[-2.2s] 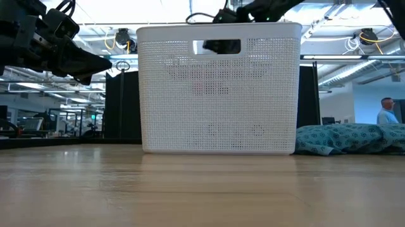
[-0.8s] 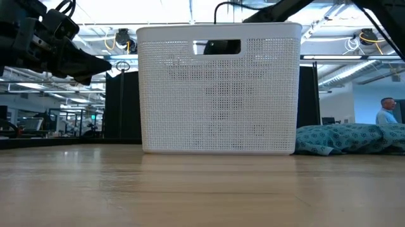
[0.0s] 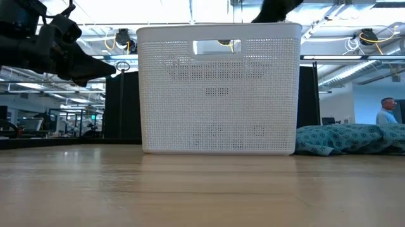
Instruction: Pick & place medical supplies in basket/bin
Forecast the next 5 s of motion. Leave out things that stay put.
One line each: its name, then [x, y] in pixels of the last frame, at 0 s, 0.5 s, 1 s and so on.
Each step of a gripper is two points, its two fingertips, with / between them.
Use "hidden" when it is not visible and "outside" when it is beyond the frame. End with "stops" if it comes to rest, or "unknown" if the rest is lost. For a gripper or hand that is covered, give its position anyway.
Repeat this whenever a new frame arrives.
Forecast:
white perforated plastic basket: [219, 88] [219, 88] [219, 88] [219, 88] [218, 89] [211, 90] [206, 91] stops
robot's left gripper: [116, 70]/[115, 68] [114, 72]/[114, 72] [124, 77]/[124, 77] [137, 82]/[137, 82] [146, 97]/[146, 97] [137, 101]/[137, 101] [127, 78]/[127, 78] [130, 82]/[130, 82] [150, 93]/[150, 93] [156, 97]/[156, 97] [143, 86]/[143, 86]
robot's right gripper: [242, 26]/[241, 27] [283, 38]/[283, 38] [287, 52]/[287, 52] [280, 67]/[280, 67] [264, 80]/[264, 80] [265, 80]/[265, 80] [280, 72]/[280, 72] [272, 77]/[272, 77] [266, 78]/[266, 78] [261, 86]/[261, 86] [270, 78]/[270, 78]

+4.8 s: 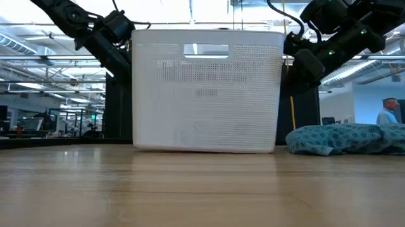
robot's left gripper: [150, 97]/[150, 97] [129, 70]/[129, 70] [118, 59]/[118, 59] [113, 59]/[113, 59] [104, 60]/[104, 60] [103, 64]/[103, 64] [103, 71]/[101, 70] stops
robot's right gripper: [263, 86]/[263, 86] [282, 54]/[282, 54] [305, 22]/[305, 22] [310, 8]/[310, 8] [321, 24]/[321, 24] [316, 42]/[316, 42] [314, 38]/[314, 38] stops

